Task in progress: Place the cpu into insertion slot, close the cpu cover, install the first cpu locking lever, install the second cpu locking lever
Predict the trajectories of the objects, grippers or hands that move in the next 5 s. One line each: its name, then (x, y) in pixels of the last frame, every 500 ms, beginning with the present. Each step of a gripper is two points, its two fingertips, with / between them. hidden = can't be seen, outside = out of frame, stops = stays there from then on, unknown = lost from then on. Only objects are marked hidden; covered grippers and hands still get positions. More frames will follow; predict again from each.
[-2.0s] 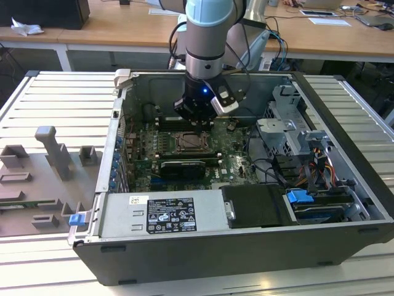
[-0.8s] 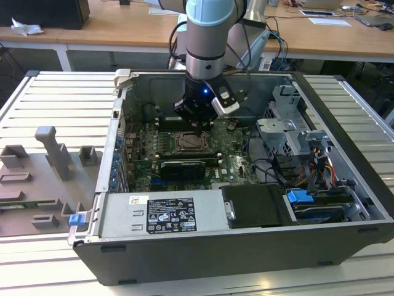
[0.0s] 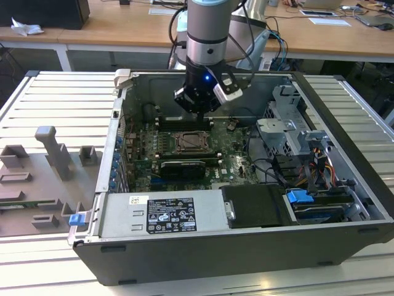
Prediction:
gripper: (199, 124)/(199, 124) (200, 124)/(199, 124) (200, 125)/(200, 125) (201, 129)/(200, 129) (201, 133)/(201, 133) (201, 136)/(201, 136) (202, 138)/(201, 138) (202, 140)/(202, 140) stops

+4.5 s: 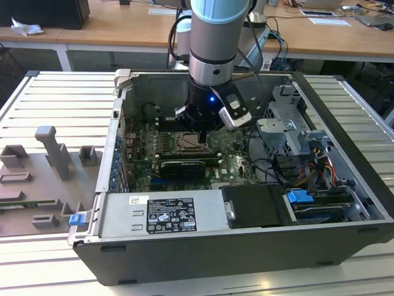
gripper: (202, 142)/(202, 142) (202, 142)/(202, 142) (202, 142)/(202, 142) (200, 142)/(200, 142) (197, 143)/(197, 143) (194, 143)/(194, 143) (192, 143)/(192, 143) stops

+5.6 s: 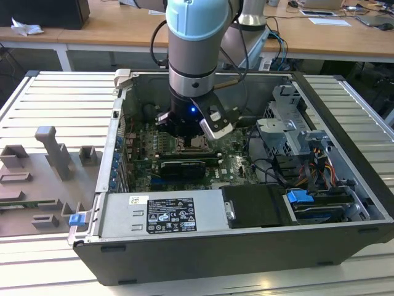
gripper: (188, 145)/(187, 145) (184, 148)/(184, 148) (182, 152)/(182, 152) (181, 152)/(181, 152) (181, 152)/(181, 152) (181, 151)/(181, 151) (178, 151)/(178, 151) stops

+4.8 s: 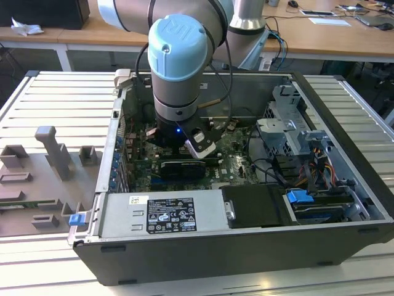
gripper: (176, 152)/(176, 152) (176, 152)/(176, 152) (176, 152)/(176, 152) (176, 151)/(175, 151) (175, 151)/(175, 152) (175, 149)/(175, 150) (175, 148)/(175, 148) (175, 147)/(175, 147) stops

